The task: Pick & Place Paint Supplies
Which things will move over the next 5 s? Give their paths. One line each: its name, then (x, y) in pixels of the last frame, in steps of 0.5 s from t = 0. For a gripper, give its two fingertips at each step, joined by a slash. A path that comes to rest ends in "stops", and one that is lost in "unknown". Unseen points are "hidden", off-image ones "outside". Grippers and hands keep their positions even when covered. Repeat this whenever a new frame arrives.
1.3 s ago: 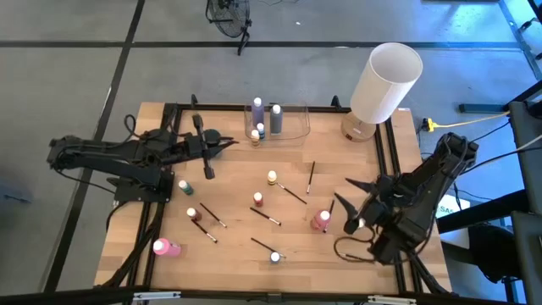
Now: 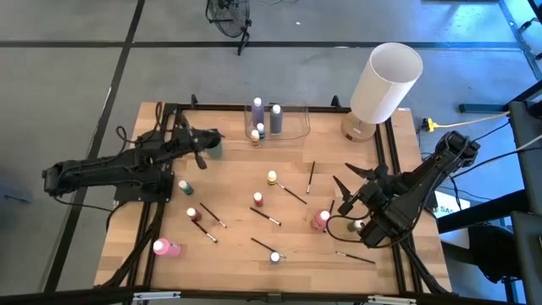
robot's left gripper: (219, 131)/(220, 132) (207, 127)/(208, 127) (205, 130)/(206, 131) (205, 132)/(206, 133) (206, 132)/(207, 133) (206, 134)/(207, 135) (205, 133)/(207, 135) (205, 133)/(207, 135) (205, 129)/(207, 131) (209, 133)/(211, 138) (210, 136)/(213, 145)

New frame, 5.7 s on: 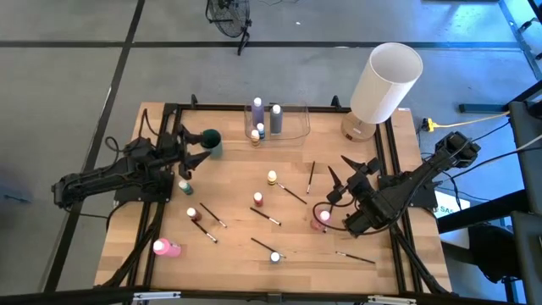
robot's left gripper: (210, 137)/(212, 151) (206, 133)/(207, 149) (228, 138)/(228, 156) (249, 149)/(248, 166) (265, 158)/(264, 173) (273, 168)/(270, 182) stops

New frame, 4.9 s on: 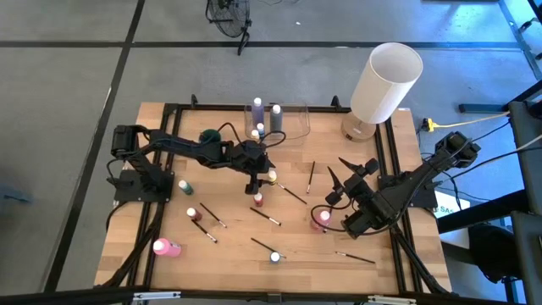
small yellow paint bottle: (272, 178) (272, 178) (272, 178) (272, 178) (272, 177) (273, 176) (273, 176) (269, 154) (264, 127) (266, 129) (267, 131)
robot's left gripper: (275, 168)/(273, 182) (275, 168)/(273, 182) (275, 169)/(273, 181) (275, 168)/(273, 181) (277, 168)/(275, 181) (276, 169)/(275, 179) (276, 171)/(276, 177) (276, 161)/(276, 168) (266, 122)/(269, 127) stops

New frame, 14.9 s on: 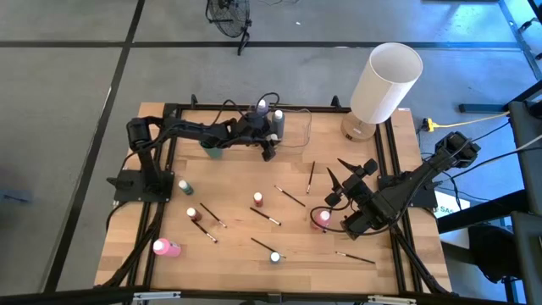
robot's left gripper: (278, 134)/(281, 142) (278, 126)/(281, 135) (275, 146)/(275, 157) (273, 169)/(269, 180) (277, 169)/(273, 178) (280, 176)/(275, 185) (280, 182)/(275, 191) (280, 185)/(275, 193) (282, 180)/(277, 189) (268, 168)/(265, 178) (241, 181)/(239, 191)

